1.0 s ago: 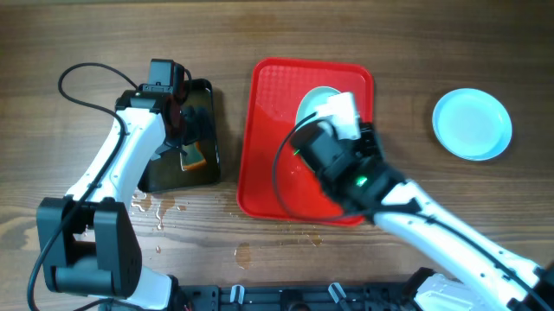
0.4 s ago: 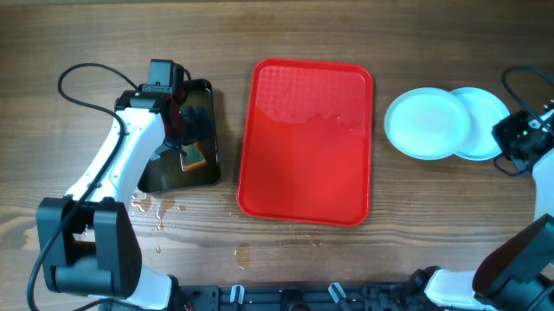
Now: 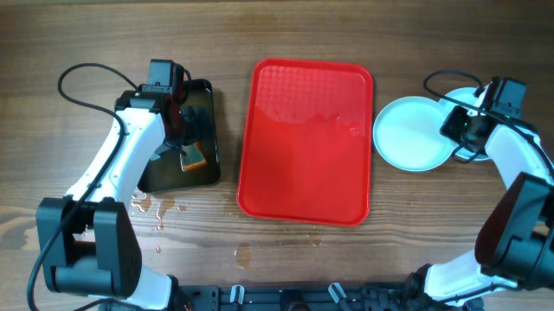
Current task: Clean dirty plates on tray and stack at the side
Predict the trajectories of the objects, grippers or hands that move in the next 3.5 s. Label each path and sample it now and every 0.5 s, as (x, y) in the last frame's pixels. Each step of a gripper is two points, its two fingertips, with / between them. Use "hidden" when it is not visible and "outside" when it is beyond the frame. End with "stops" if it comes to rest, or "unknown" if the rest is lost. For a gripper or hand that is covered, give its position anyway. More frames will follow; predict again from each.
light blue plate: (415, 134) (467, 118) (474, 124) stops
robot's left gripper: (166, 146)/(204, 131) (166, 146)/(204, 131) (166, 146)/(204, 131) (166, 146)/(204, 131) (166, 146)/(204, 131) (118, 128)/(168, 118) (137, 166)/(180, 160) (139, 169)/(181, 162)
robot's right gripper: (447, 126)/(459, 132) (482, 130)/(494, 142) (352, 133)/(384, 137) (367, 173)/(412, 155) stops

